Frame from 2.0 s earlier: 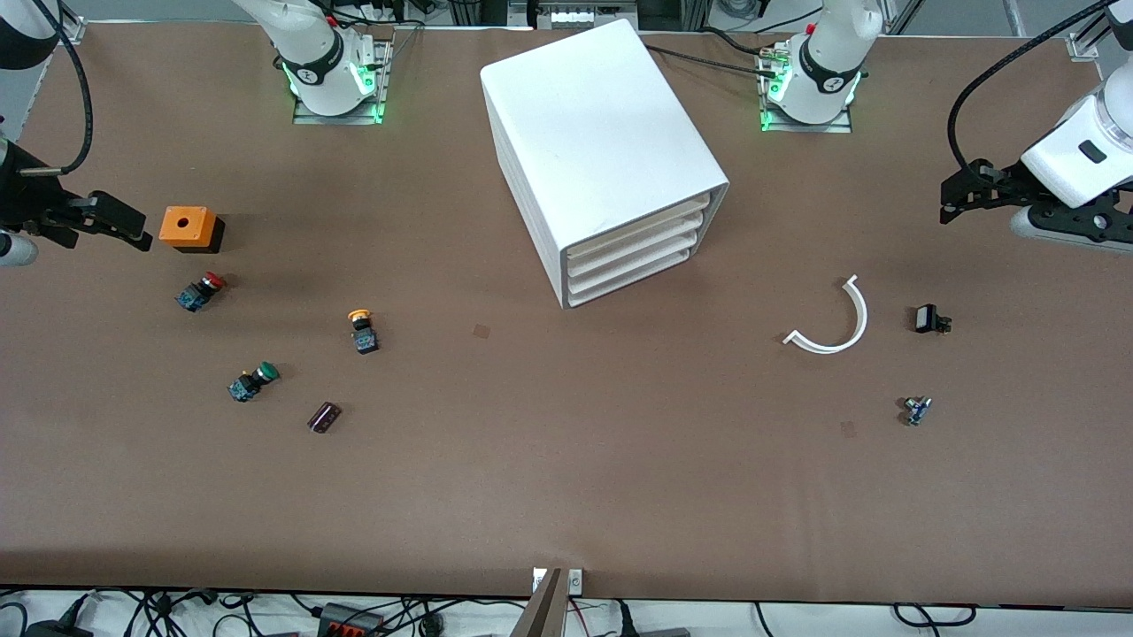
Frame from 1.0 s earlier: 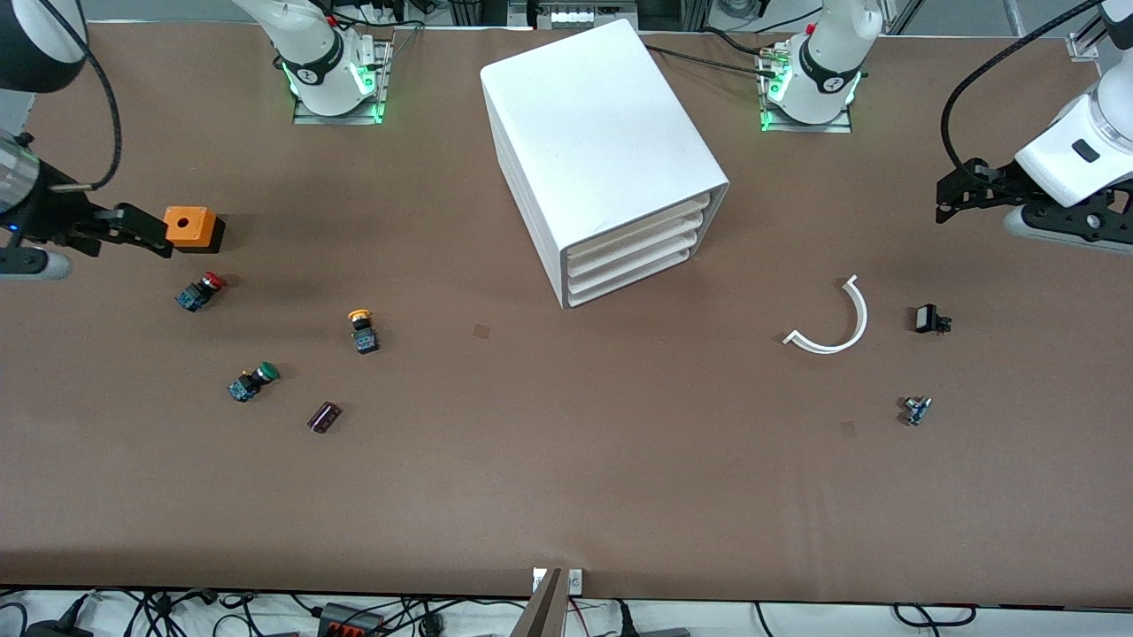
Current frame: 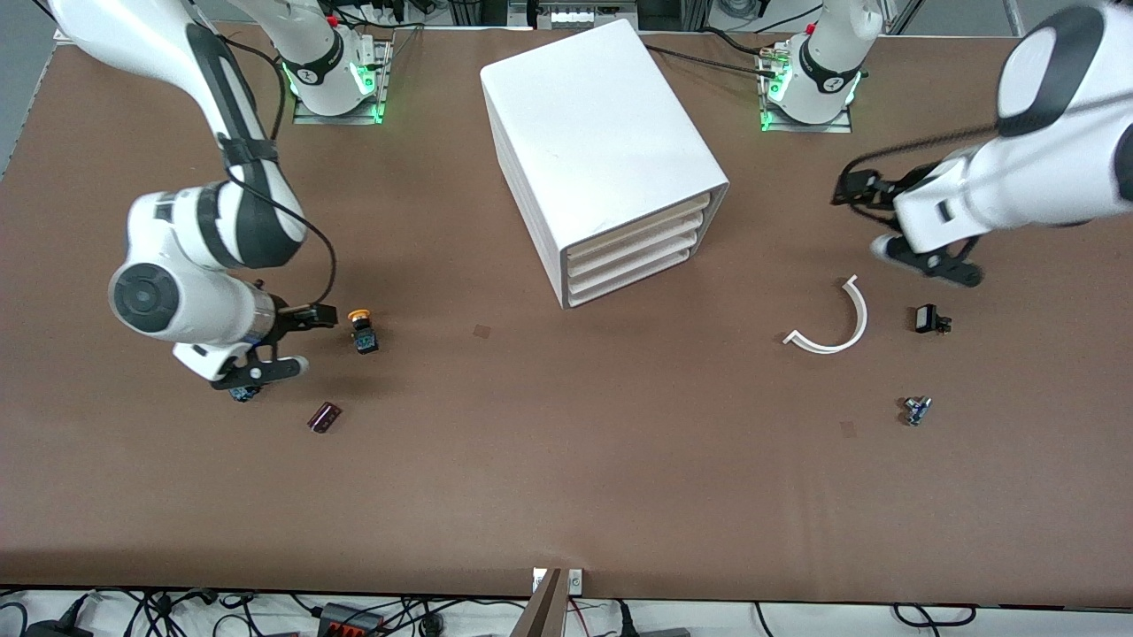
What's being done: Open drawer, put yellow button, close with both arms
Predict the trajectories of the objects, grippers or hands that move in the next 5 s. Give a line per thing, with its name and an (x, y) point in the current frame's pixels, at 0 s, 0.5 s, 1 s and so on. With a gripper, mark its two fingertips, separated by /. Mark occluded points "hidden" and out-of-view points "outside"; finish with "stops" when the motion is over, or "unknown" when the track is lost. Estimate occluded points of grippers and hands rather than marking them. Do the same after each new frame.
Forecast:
yellow push button: (363, 331) (363, 331) (363, 331) (363, 331) (363, 331) (374, 341) (400, 364) (447, 363) (536, 314) (584, 288) (605, 276)
white drawer: (605, 140) (605, 140) (605, 140) (605, 140) (605, 140) (609, 150) (617, 174) (633, 202) (640, 210) (648, 218) (650, 221)
robot's left gripper: (833, 199)/(886, 220) (744, 238)/(773, 263) (701, 230)/(708, 259) (677, 213)/(678, 234) (667, 208)/(665, 224) (664, 209)/(663, 214) (677, 230)/(676, 234) (700, 267)/(700, 271) (706, 272)/(706, 276) (726, 283)/(727, 291) (773, 281)/(779, 308)
robot's right gripper: (275, 332)/(327, 323) (310, 344)/(358, 331) (325, 346)/(371, 331) (338, 342)/(381, 327) (347, 336)/(375, 326) (348, 348)/(368, 341) (378, 370)/(399, 359) (425, 368)/(449, 355) (531, 306)/(555, 293) (573, 288)/(596, 275) (580, 286)/(603, 273)

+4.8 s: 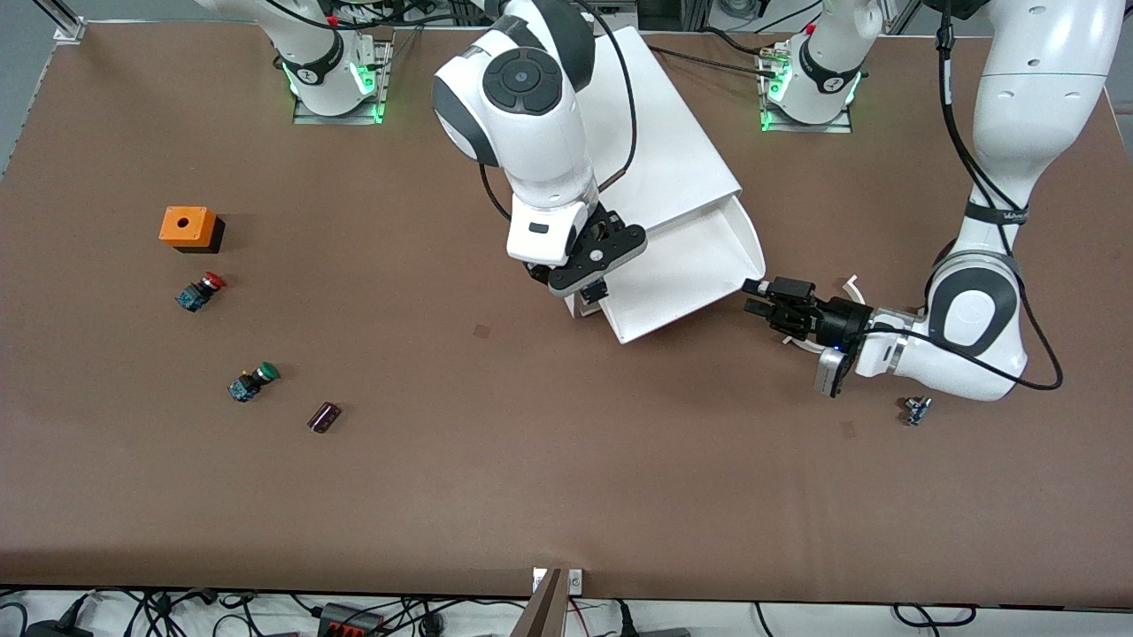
yellow push button: (591, 283) (620, 269) (650, 274) (661, 271) (673, 267) (664, 276) stops
robot's left gripper: (744, 285)/(745, 303) (818, 286)/(833, 313) (897, 294)/(938, 318) (971, 304)/(1035, 329) (1000, 321)/(1077, 331) (993, 324)/(1069, 328) (993, 325)/(1069, 328) (966, 319)/(1038, 312) (860, 355)/(923, 348) (743, 373)/(792, 350) (682, 348)/(730, 326)
robot's right gripper: (573, 288)/(596, 275) (599, 277)/(621, 263) (633, 283)/(655, 271) (655, 274)/(677, 262) (656, 276)/(678, 264) (646, 284)/(670, 271) (627, 273)/(679, 248) (549, 279)/(612, 259) (393, 327)/(459, 322) (205, 365)/(273, 368) (133, 358)/(201, 362)

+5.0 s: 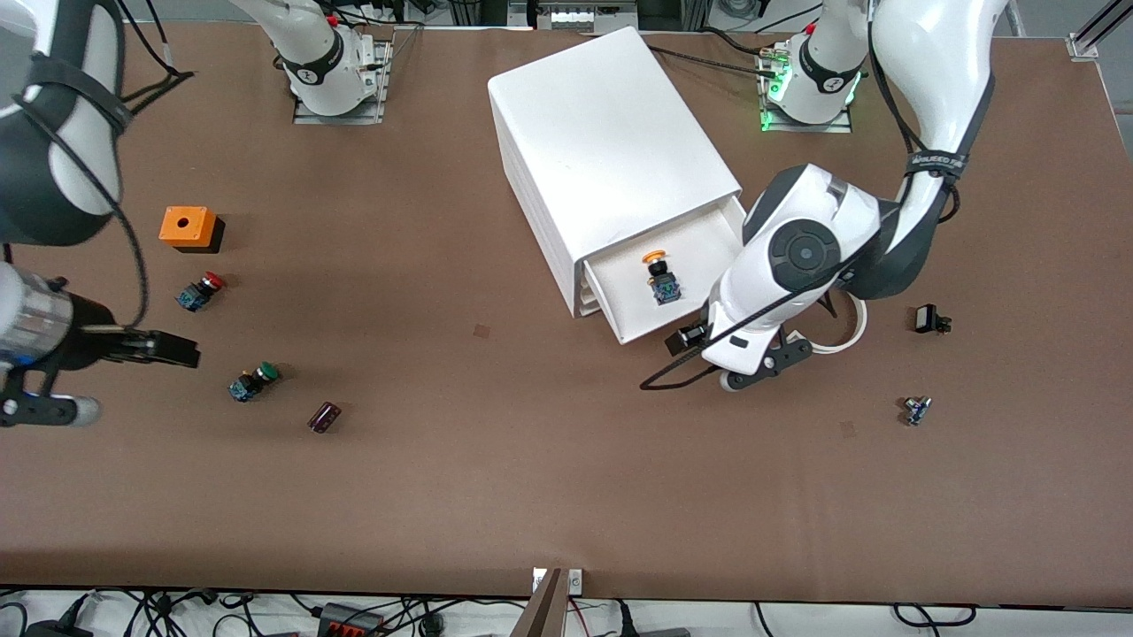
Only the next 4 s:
yellow push button: (662, 278) (639, 244) hidden hidden hidden hidden hidden hidden hidden
white drawer: (650, 221) (631, 184) (618, 153) stops
robot's left gripper: (679, 345)/(727, 323) (640, 301)/(690, 285) (621, 265)/(671, 253) (706, 295)/(760, 285) (870, 306)/(934, 306) (970, 273)/(1042, 280) (970, 262)/(1044, 268) (964, 243)/(1038, 249) (963, 242)/(1037, 249)
robot's right gripper: (123, 353)/(192, 359) (28, 283)/(98, 290) (36, 264)/(111, 269) (42, 252)/(116, 256) (58, 234)/(130, 238) (59, 229)/(130, 233) (61, 226)/(132, 230) stops

